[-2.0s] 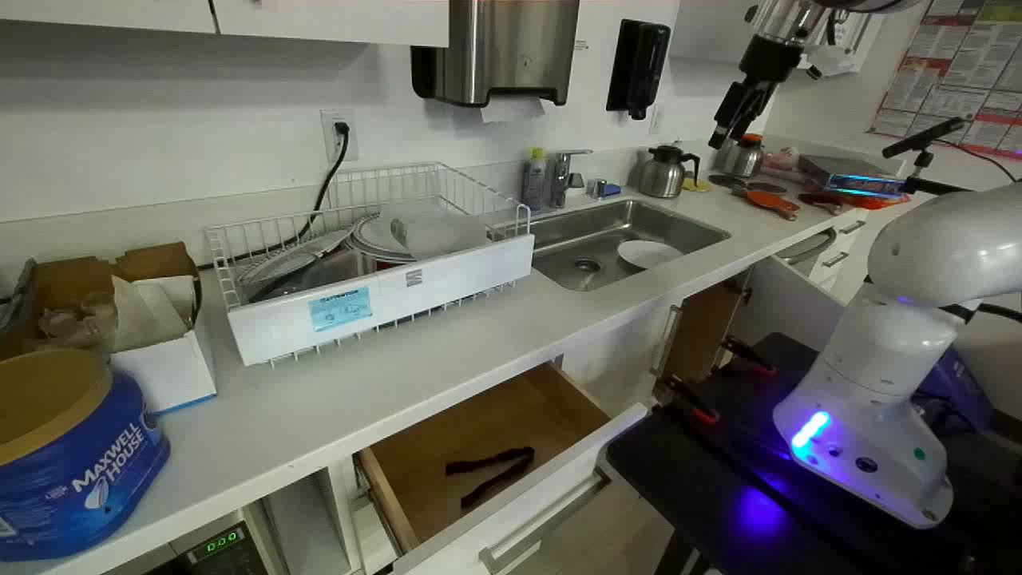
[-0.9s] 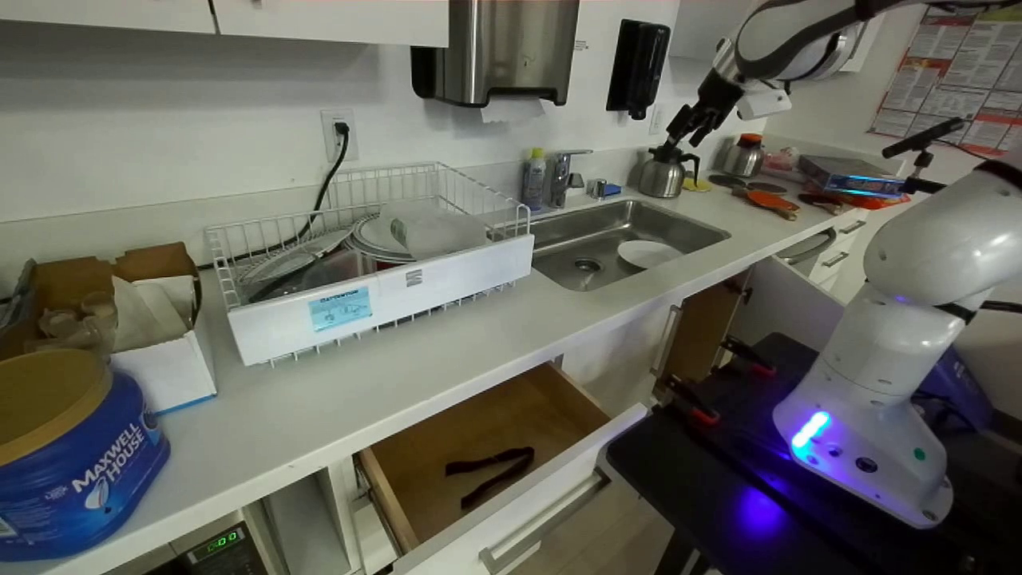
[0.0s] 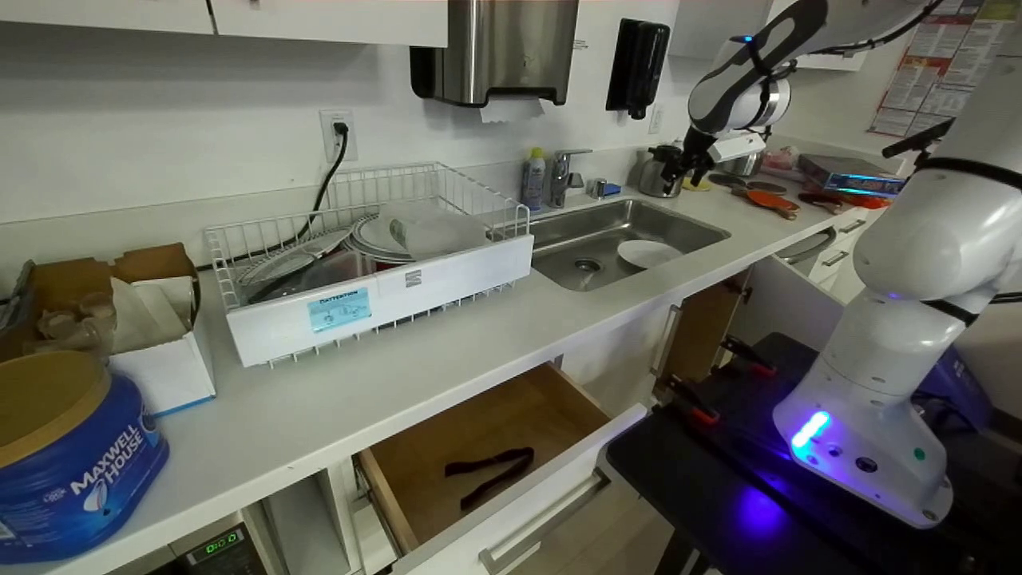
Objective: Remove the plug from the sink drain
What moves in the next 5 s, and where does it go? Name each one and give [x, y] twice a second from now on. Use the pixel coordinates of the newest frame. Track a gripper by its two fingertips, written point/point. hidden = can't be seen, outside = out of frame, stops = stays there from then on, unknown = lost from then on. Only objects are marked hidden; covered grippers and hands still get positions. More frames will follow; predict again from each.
gripper: [692, 183]/[667, 191] [669, 203]/[642, 205] [642, 227]/[616, 228] [630, 239]/[605, 241] [625, 244]/[600, 245] [616, 249]/[592, 250] [608, 255]/[589, 257] [602, 259]/[584, 261] [597, 263]/[582, 265] [595, 267]/[581, 269] [590, 268]/[585, 269]

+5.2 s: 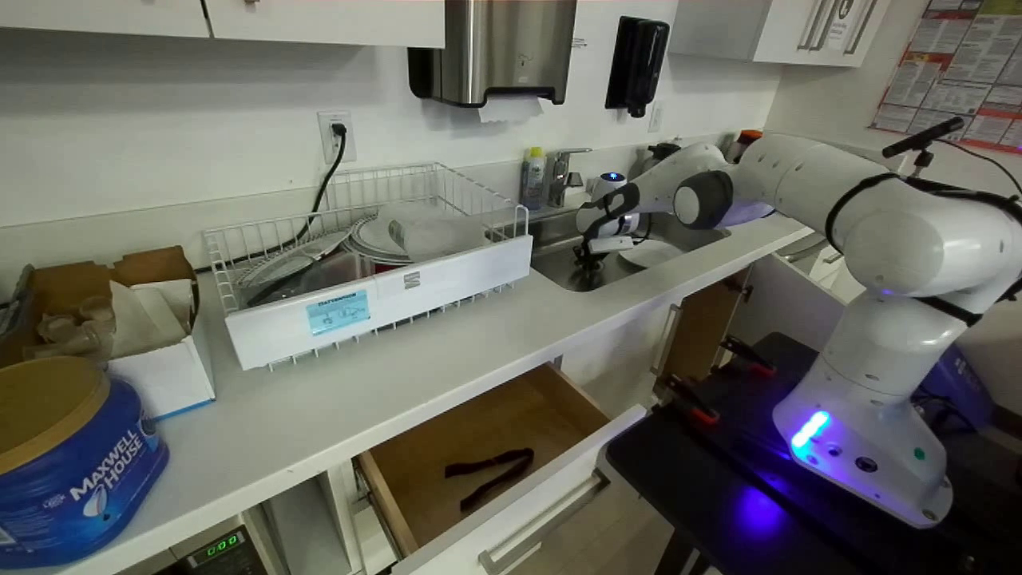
round metal sink plug: [586, 265] [587, 259] [589, 243] [586, 249] [587, 269] [591, 278] stops
gripper: [590, 268]/[585, 269] [591, 263]/[586, 263] [595, 236]/[590, 237] [589, 245]/[585, 246] [592, 271]/[587, 272] [599, 280]/[595, 281] [599, 281]/[590, 283] [607, 274]/[585, 279] [617, 249]/[593, 255] [633, 218]/[609, 224] [637, 204]/[612, 209]

